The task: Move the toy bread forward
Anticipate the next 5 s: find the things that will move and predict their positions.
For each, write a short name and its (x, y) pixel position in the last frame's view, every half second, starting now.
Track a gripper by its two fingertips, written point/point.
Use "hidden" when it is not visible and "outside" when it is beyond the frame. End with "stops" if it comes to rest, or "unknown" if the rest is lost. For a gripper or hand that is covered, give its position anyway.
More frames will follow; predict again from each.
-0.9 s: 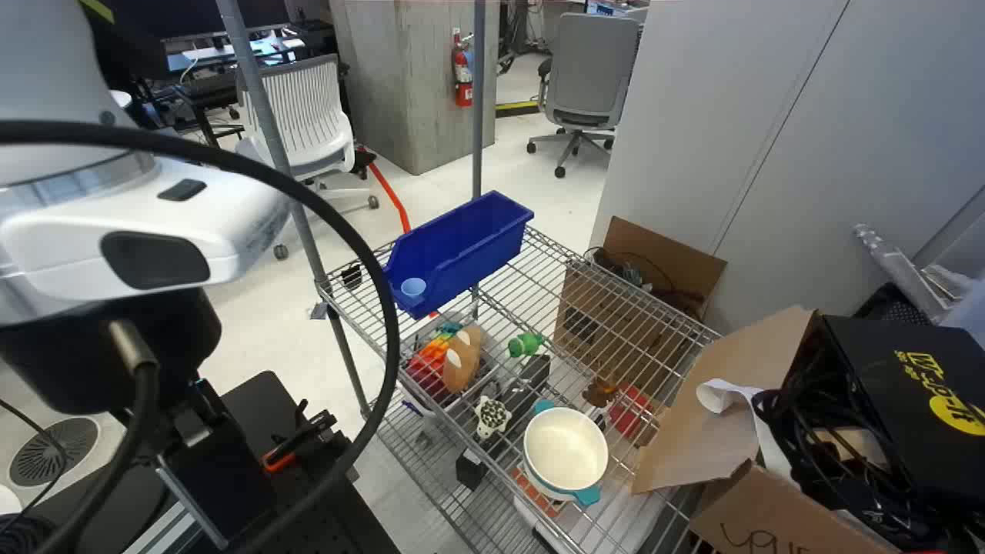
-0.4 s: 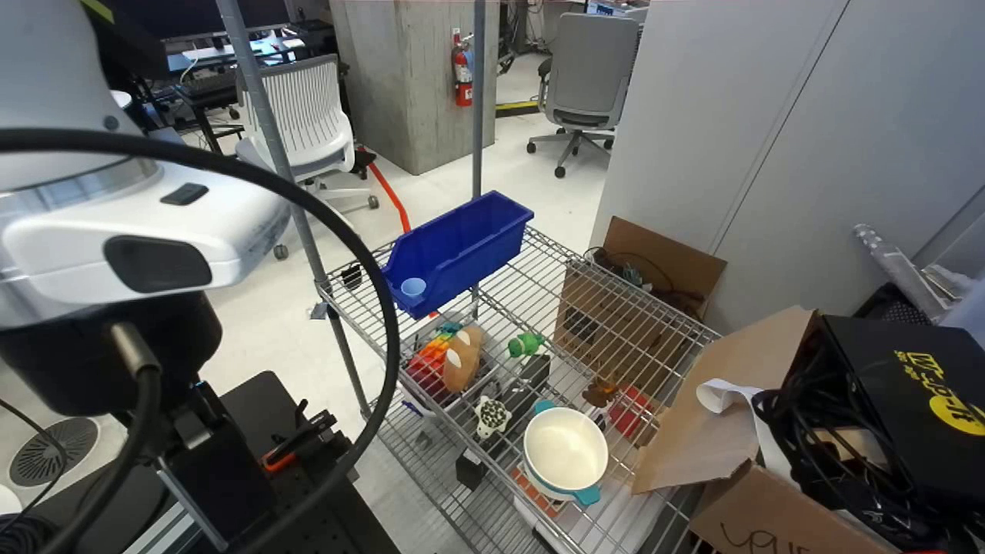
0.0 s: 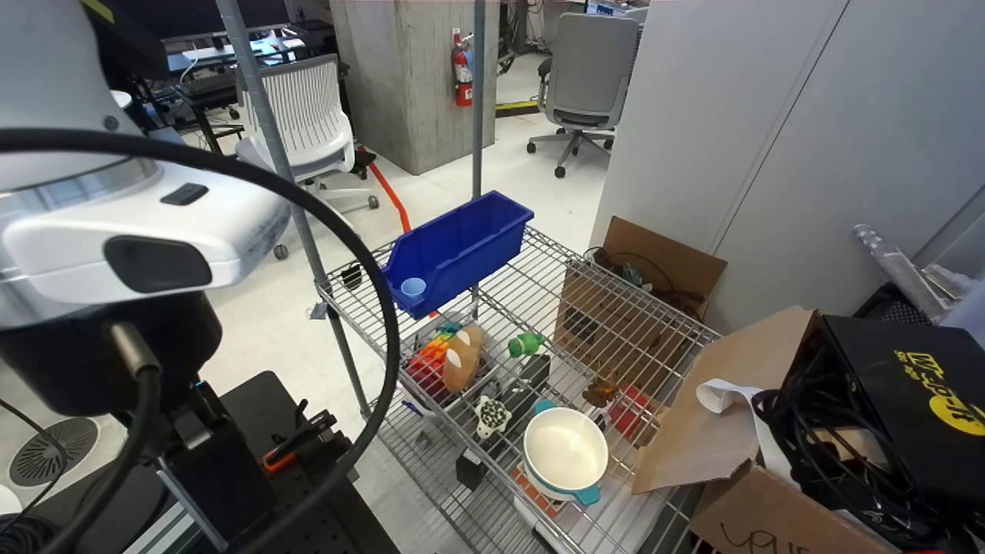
toy bread loaf: (462, 357) (462, 357) (462, 357) (462, 357) (462, 357) (462, 357) (465, 360) (463, 344) (443, 288) (529, 235) (584, 264)
black robot gripper: (197, 499)/(277, 465) (217, 435)/(297, 419) (302, 339)/(366, 345) (364, 329)/(417, 345) (418, 330)/(461, 349) (445, 347)/(483, 365) (453, 353)/(483, 368) (450, 336)/(478, 350) (431, 282)/(461, 296) (517, 228)/(547, 243) (572, 257)/(599, 272)

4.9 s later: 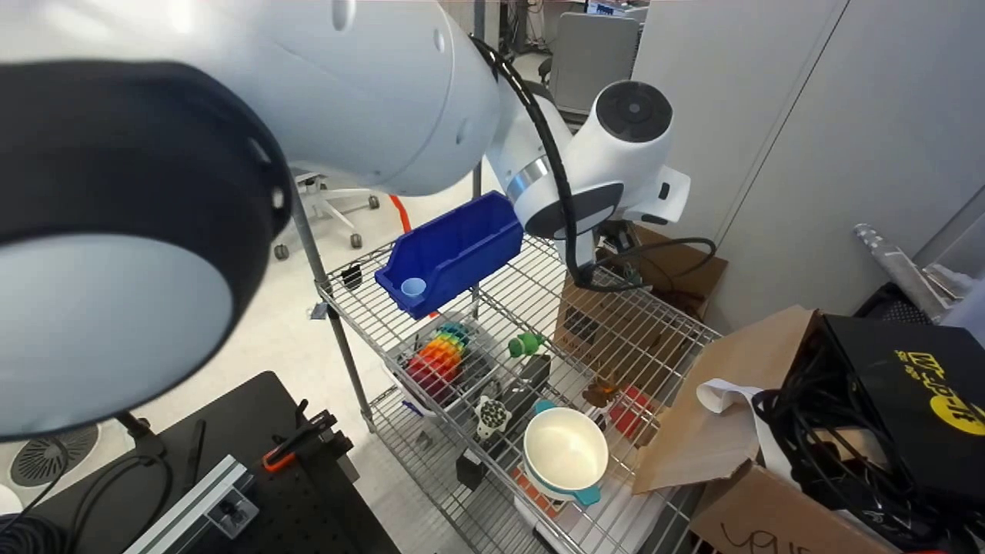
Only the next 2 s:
toy bread loaf: (585, 259) (578, 303) (573, 331) stops
black robot gripper: (573, 251)/(600, 266) (565, 296)/(593, 311) (562, 322)/(588, 337) (556, 319)/(592, 338) (552, 301)/(590, 320)

